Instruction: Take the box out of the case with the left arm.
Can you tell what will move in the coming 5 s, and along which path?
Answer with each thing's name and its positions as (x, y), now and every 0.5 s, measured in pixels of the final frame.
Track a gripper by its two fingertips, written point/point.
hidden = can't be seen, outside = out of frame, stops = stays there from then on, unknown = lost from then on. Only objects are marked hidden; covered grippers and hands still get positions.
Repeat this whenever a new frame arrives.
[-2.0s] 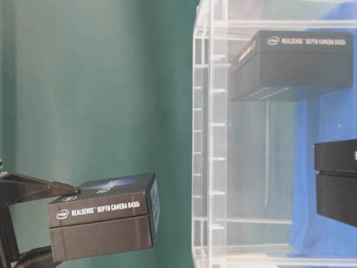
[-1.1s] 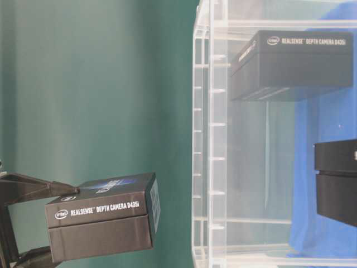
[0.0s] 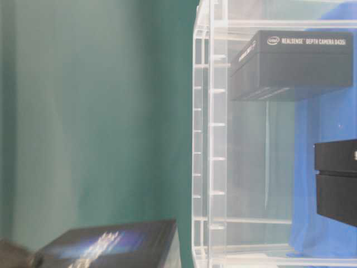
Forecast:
black RealSense camera box: (109, 257) (144, 262) (219, 264) (323, 264) (335, 260) stops
robot's left gripper: outside/(35, 254) outside outside outside outside outside outside outside outside outside outside

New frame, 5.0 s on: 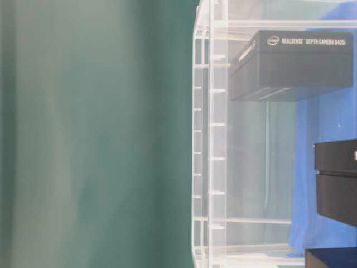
robot's left gripper: outside outside outside outside outside (161, 246)/(153, 178) (168, 148)/(158, 79) (189, 96)/(178, 22) (189, 102)/(180, 30) (188, 104)/(180, 32) (190, 105)/(183, 34)

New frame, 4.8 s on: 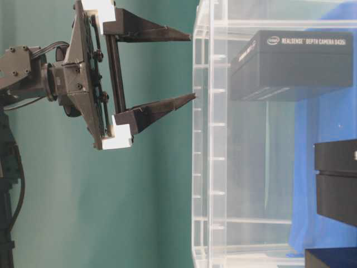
black RealSense camera box: (292, 66) (292, 66) (292, 66) (292, 66) (292, 66) (291, 65) (291, 62) (290, 62) (271, 69) (191, 65) (113, 70)
robot's left gripper: (191, 105)/(184, 34) (194, 106)/(188, 35) (230, 113)/(225, 45) (238, 108)/(230, 41) (249, 108)/(241, 41) (262, 108)/(255, 43) (261, 92)/(254, 43) (262, 91)/(255, 43) (240, 102)/(233, 53) (167, 100)/(156, 50) (107, 109)/(94, 58)

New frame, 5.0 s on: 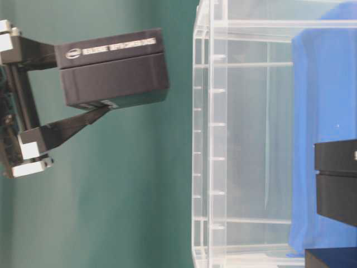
black RealSense camera box: (113, 70) (109, 71) (109, 71) (110, 71) (102, 62) (83, 41) (94, 36) (125, 41) (287, 29) (332, 47) (339, 49)
robot's left gripper: (108, 109)/(94, 57) (104, 110)/(90, 59) (104, 110)/(91, 59) (104, 110)/(91, 59) (102, 107)/(88, 54) (82, 94)/(62, 22) (64, 93)/(37, 4) (105, 103)/(85, 15) (245, 96)/(230, 9) (336, 99)/(319, 10) (347, 103)/(331, 13)

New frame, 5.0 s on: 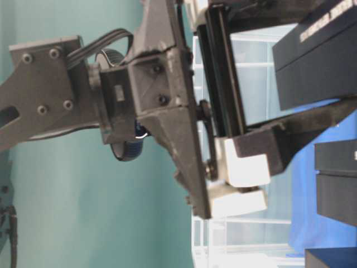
black RealSense camera box: (339, 49) (345, 40) (349, 45) (346, 58) stops
robot's left gripper: (347, 103)/(331, 13) outside/(341, 1) outside outside (273, 97)/outside (201, 81)/outside (219, 99)/outside (169, 242)/(147, 122) outside outside outside

